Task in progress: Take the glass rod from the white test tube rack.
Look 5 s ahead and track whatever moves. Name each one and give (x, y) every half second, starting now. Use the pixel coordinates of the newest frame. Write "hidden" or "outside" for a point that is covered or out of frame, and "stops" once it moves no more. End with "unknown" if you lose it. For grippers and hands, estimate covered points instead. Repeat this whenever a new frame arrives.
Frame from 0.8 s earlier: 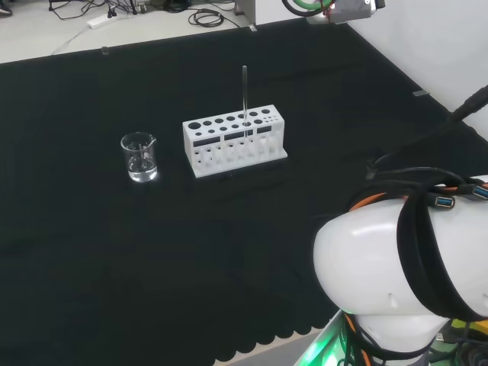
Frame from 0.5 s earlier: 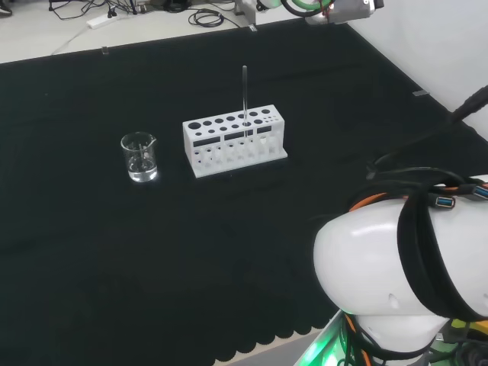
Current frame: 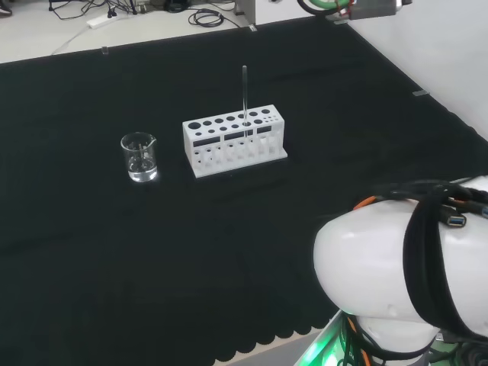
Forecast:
robot's hand: outside outside outside outside outside outside outside (255, 0) (245, 12) (237, 23) (234, 42)

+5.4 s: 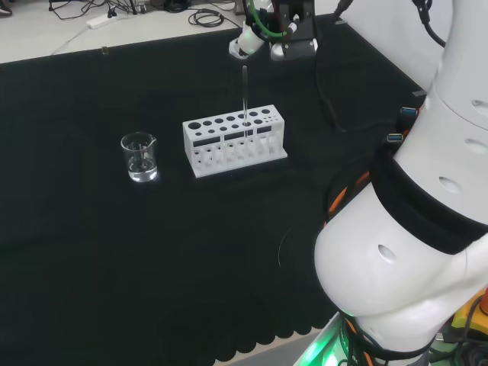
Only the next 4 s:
clear glass rod: (246, 108) (246, 108) (246, 108) (244, 108) (242, 108) (244, 104) (247, 88) (248, 69) (249, 60)
robot's hand: (240, 37) (226, 47) (238, 62) (239, 76) (236, 75) (239, 70) (250, 46) (251, 24) (252, 14)

